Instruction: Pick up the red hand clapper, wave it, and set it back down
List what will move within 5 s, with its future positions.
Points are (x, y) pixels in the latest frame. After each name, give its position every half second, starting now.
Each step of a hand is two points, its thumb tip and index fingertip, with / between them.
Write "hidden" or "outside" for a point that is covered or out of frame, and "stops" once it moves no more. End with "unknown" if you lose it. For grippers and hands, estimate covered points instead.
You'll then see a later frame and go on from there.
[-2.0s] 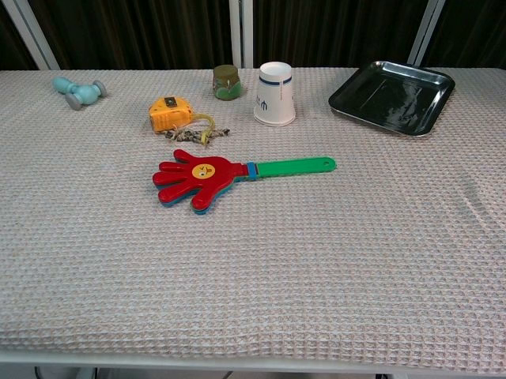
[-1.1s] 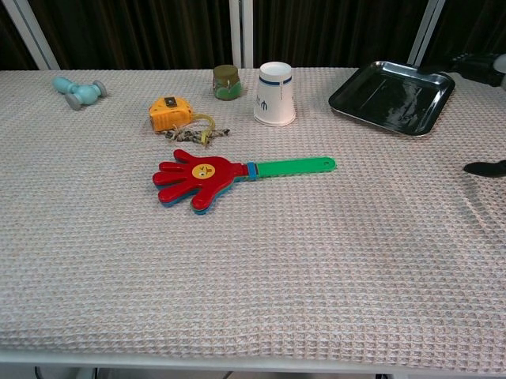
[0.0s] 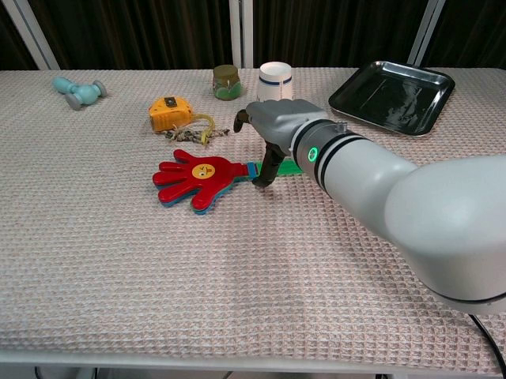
red hand clapper with green handle: (231, 175) (231, 175) (230, 174) (229, 171) (225, 151) (226, 105) (248, 62) hidden (231, 77) (255, 105) (242, 68)
five-fingered robot hand: (254, 182)/(236, 130) (240, 184)/(225, 144) (235, 182)/(227, 156) (237, 178)/(230, 158) (233, 156)/(229, 137) (238, 114)/(238, 96) (255, 76)/(259, 57) (256, 22)/(258, 16) (254, 50)/(249, 36) (275, 105)/(265, 82) (277, 58)/(274, 39)

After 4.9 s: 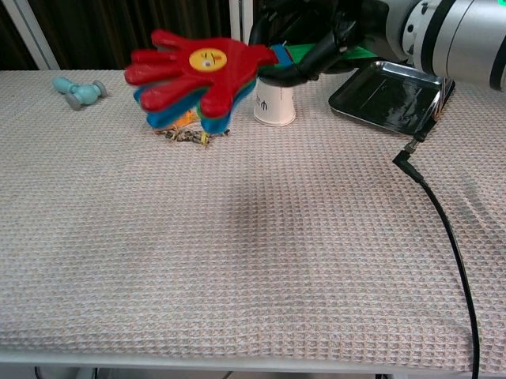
red hand clapper with green handle: (242, 68) hidden hidden (310, 80) hidden hidden (307, 106) (282, 102) (233, 120) (200, 172) (192, 198)
five-fingered robot hand: (259, 73)/(255, 49) (348, 0)/(349, 0) (330, 45)/(327, 27) (326, 81)/(319, 54) (312, 0)/(311, 0) (357, 0)/(357, 0) (330, 76)/(323, 60) (296, 107)/(291, 86) (245, 129)/(246, 108) (222, 153)/(222, 89) (331, 151)/(315, 46)

